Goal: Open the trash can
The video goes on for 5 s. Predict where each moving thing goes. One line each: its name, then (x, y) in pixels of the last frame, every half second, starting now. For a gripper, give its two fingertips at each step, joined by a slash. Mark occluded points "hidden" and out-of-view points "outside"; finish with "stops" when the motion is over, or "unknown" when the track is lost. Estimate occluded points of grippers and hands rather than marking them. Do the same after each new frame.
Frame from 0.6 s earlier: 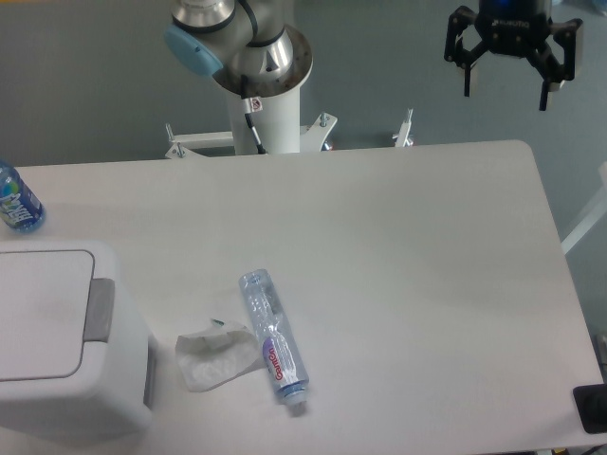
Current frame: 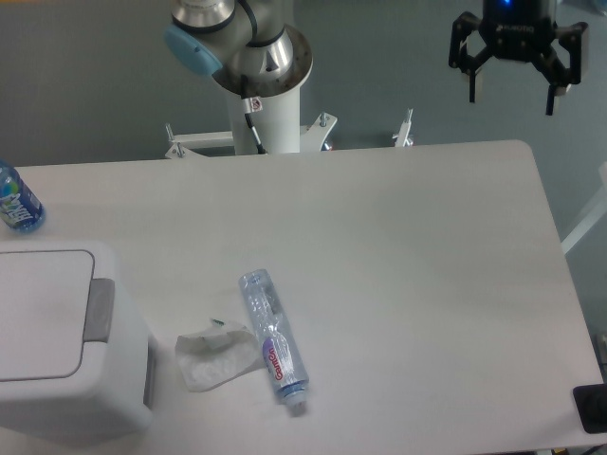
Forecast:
gripper: (557, 107)/(485, 97) (535, 151)/(457, 149) (412, 223)/(338, 222) (309, 275)/(234, 272) (237, 314)/(161, 311) (214, 325)/(139, 322) (207, 327)/(131, 322) (199, 325)/(123, 319) (193, 326)/(118, 320) (193, 326)/(118, 320) (236, 320)/(151, 319)

